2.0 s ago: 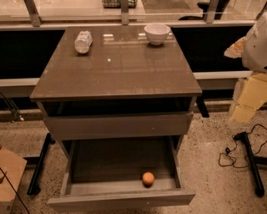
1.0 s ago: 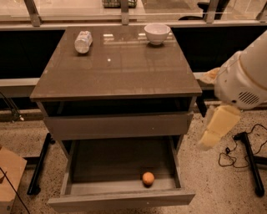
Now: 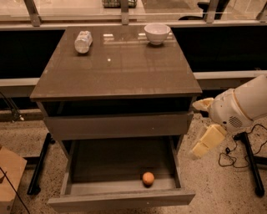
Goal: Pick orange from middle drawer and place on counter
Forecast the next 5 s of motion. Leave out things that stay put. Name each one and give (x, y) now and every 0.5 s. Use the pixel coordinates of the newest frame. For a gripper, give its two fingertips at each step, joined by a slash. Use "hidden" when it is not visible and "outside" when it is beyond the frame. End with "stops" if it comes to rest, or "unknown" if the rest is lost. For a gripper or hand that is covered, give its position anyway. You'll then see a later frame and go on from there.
robot gripper with yellow fingers: (191, 156)/(193, 104) (174, 165)/(181, 118) (168, 173)/(176, 132) (162, 180)/(171, 145) (157, 183)/(167, 150) (152, 183)/(163, 152) (144, 183)/(157, 155) (142, 183)/(153, 160) (142, 181)/(149, 166) (144, 180)/(149, 170) (144, 182)/(149, 173)

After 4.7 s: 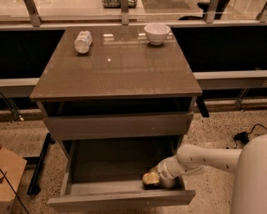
orange: (148, 178) (148, 181) (153, 173) (161, 160) (168, 139) (175, 115) (181, 91) (172, 82) (161, 69) (151, 60) (147, 59)
robot gripper with yellow fingers: (144, 180)/(149, 171) (144, 183)/(149, 174) (149, 176)/(154, 165) (158, 164)/(163, 151) (165, 144)/(169, 129) (172, 121)/(176, 103) (179, 97)/(182, 77) (169, 88)/(173, 69) (157, 75)/(162, 58) (148, 64)/(152, 50) (143, 62)/(148, 49)

